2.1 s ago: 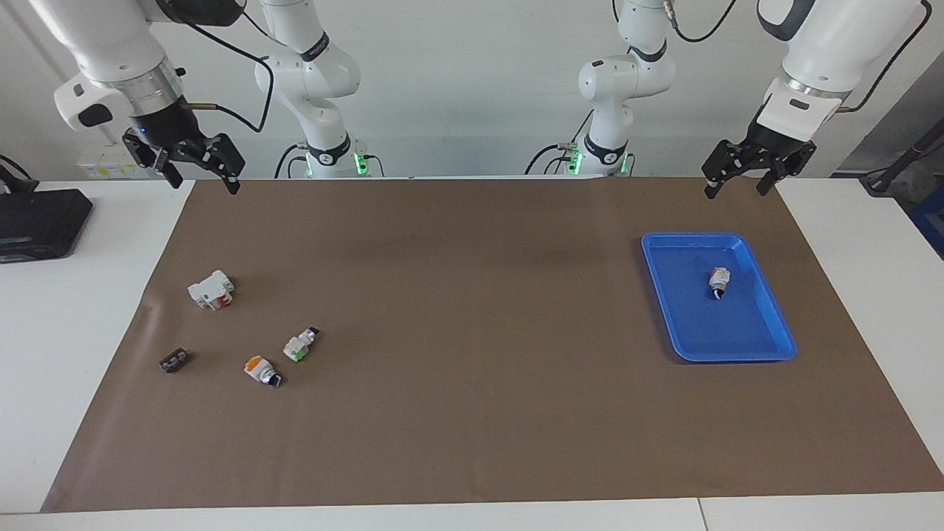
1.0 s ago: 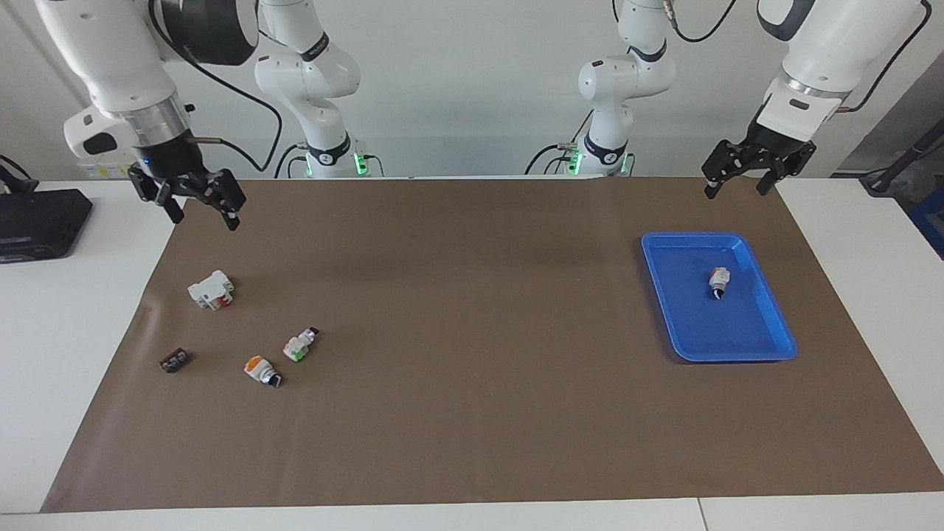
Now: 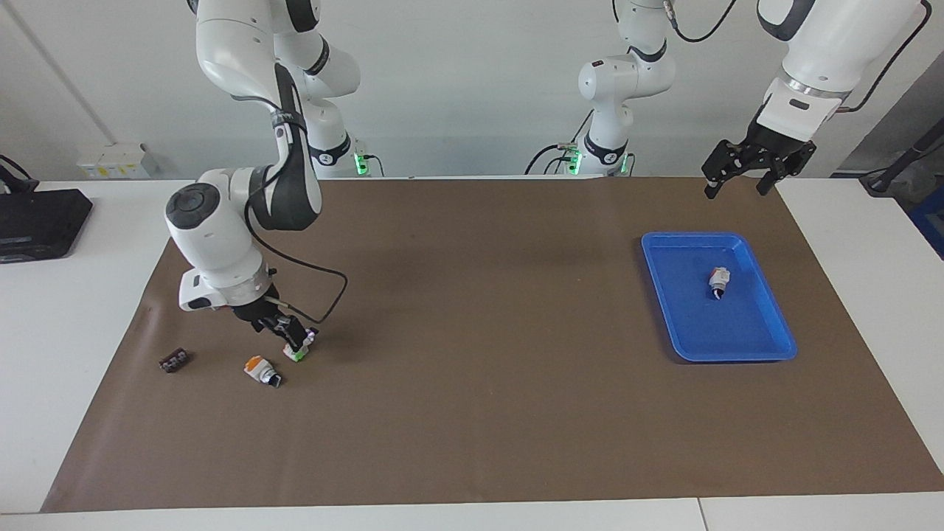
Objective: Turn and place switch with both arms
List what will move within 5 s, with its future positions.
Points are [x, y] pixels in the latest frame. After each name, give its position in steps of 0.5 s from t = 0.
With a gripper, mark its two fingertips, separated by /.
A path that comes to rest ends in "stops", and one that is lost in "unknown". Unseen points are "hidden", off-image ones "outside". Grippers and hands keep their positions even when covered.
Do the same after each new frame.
white rotary switch with green base: [301, 344] [301, 344] [300, 344] [303, 342] [360, 317] [467, 277] [539, 250] [566, 239] [576, 237] stops
robot's left gripper: [712, 194]/[760, 190] [712, 194]/[760, 190] [712, 194]/[760, 190] [712, 194]/[760, 190] [712, 194]/[760, 190] [712, 194]/[760, 190] [707, 195]/[756, 191] [662, 207]/[703, 211] [628, 205]/[659, 222] [598, 205]/[624, 223] [584, 211]/[607, 229]
robot's right gripper: [279, 336]/[312, 355] [284, 337]/[315, 356] [285, 341]/[311, 357] [296, 346]/[306, 353] [347, 327]/[352, 338] [470, 277]/[474, 289] [558, 245]/[559, 257] [579, 237]/[581, 248] stops

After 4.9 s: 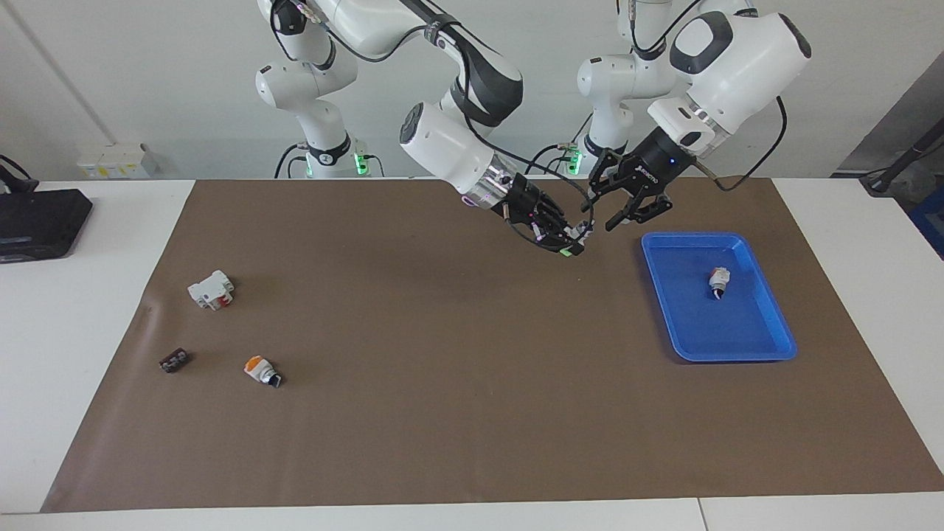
robot's left gripper: [584, 210]/[608, 227] [585, 216]/[605, 232] [579, 219]/[595, 232] [581, 222]/[592, 231] [586, 225]/[590, 228] [585, 225]/[589, 228] [583, 226]/[587, 228] [578, 226]/[581, 226] [577, 226]/[579, 225] stops

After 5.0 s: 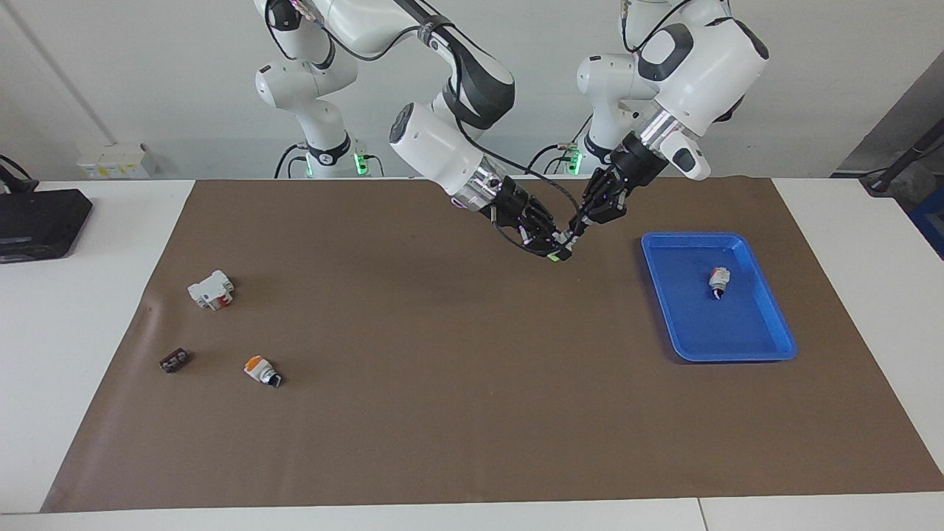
white rotary switch with green base: [565, 243] [562, 246] [553, 243] [556, 244] [604, 261] [653, 266] [699, 265] [703, 267] [693, 271] stops
robot's left gripper: [574, 232]/[573, 229] [574, 232]/[573, 229] [559, 228]/[558, 225] [562, 229]/[561, 226] [612, 247]/[610, 244] [690, 251]/[690, 249] [713, 248]/[716, 247] [711, 258]/[714, 257] [704, 258]/[707, 257] [701, 258]/[714, 257] [700, 256]/[741, 257]
robot's right gripper: [567, 247]/[568, 258] [566, 248]/[567, 258] [570, 233]/[574, 257] [566, 232]/[570, 260] [565, 233]/[570, 261] [537, 248]/[551, 268] [446, 304]/[471, 314] [311, 303]/[348, 310] [238, 248]/[284, 253] [195, 208]/[243, 215] [166, 167]/[218, 173]

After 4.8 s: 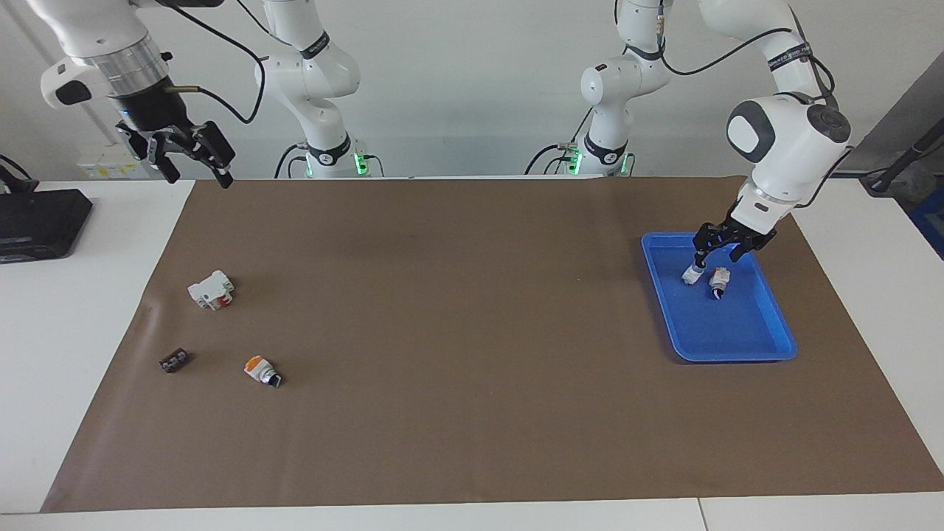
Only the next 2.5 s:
robot's left gripper: [701, 259]/[731, 258] [689, 247]/[734, 250] [678, 213]/[727, 219] [680, 201]/[730, 205] [690, 193]/[741, 195] [690, 193]/[742, 195]
robot's right gripper: [178, 183]/[228, 188] [168, 164]/[220, 169] [174, 161]/[227, 167] stops

